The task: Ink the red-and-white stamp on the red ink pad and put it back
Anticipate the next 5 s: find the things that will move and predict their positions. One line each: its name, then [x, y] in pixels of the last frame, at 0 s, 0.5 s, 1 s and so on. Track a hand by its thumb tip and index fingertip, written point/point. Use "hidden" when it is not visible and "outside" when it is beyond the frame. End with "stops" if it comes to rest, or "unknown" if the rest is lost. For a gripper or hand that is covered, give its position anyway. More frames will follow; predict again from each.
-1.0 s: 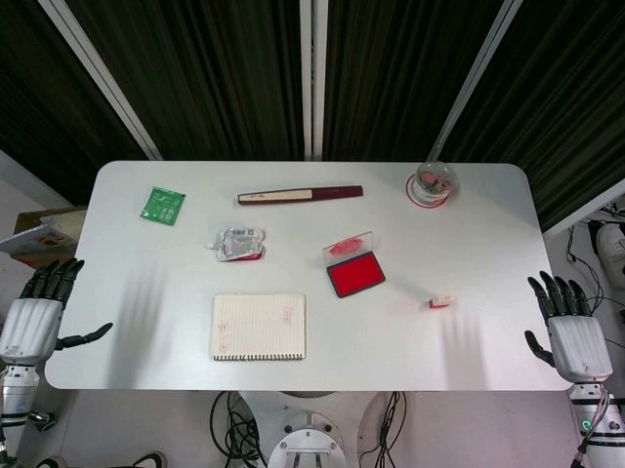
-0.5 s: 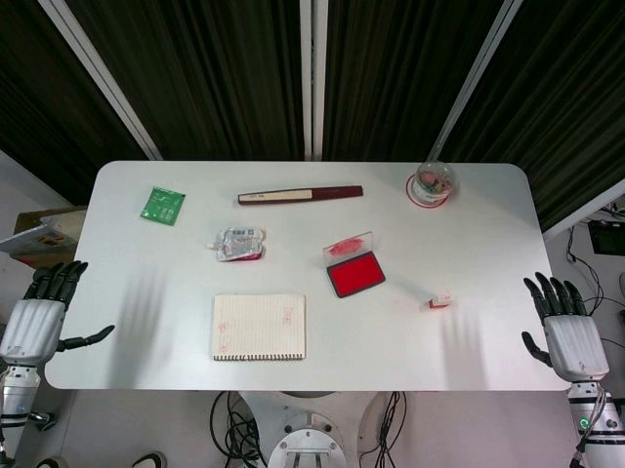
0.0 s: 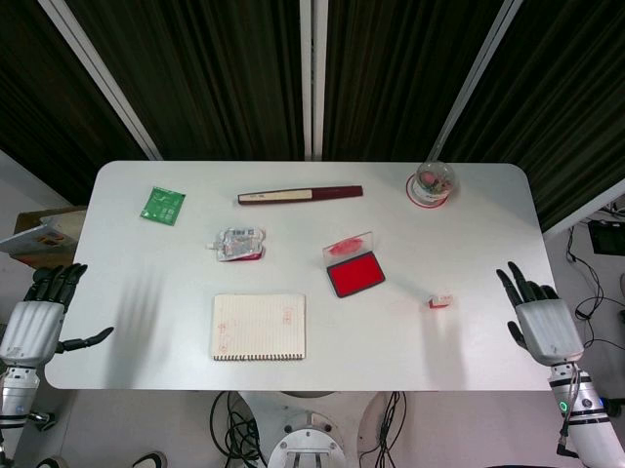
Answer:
red-and-white stamp: [440, 301] [440, 301] [440, 301] [440, 301] [440, 301] [440, 301] [440, 301] [440, 300] [440, 299] [436, 294] [407, 282]
right robot hand: [510, 323]/[497, 270] [489, 318]/[471, 269] [460, 307]/[439, 265] [450, 308]/[436, 278] [447, 308]/[436, 282] [444, 307]/[436, 285] [442, 305]/[436, 289] [441, 304]/[436, 292] [441, 303]/[436, 292] [436, 298]/[431, 287] [407, 287]/[401, 276]

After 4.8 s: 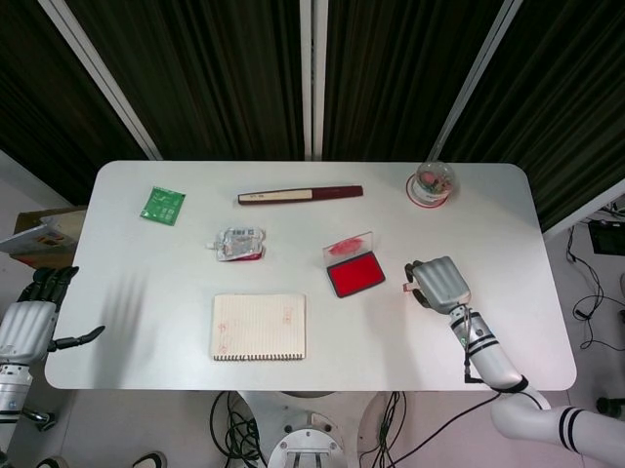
red-and-white stamp: [415, 286] [391, 274] [373, 266] [371, 268] [367, 268] [397, 281] [424, 294] stops
left robot hand: [103, 327]/[78, 267] [100, 325]/[73, 267] [96, 324]/[68, 266] [92, 324]/[63, 266] [93, 324]/[65, 266] [100, 325]/[73, 267] stops
right robot hand: [415, 291]/[410, 280] [391, 280]/[384, 269] [372, 273]/[365, 262] [370, 275]/[363, 262] [366, 275]/[359, 263] [396, 287]/[390, 276] [423, 298]/[418, 289] [422, 301]/[416, 292] [422, 302]/[416, 292] [425, 304]/[408, 278] [447, 310]/[425, 265]

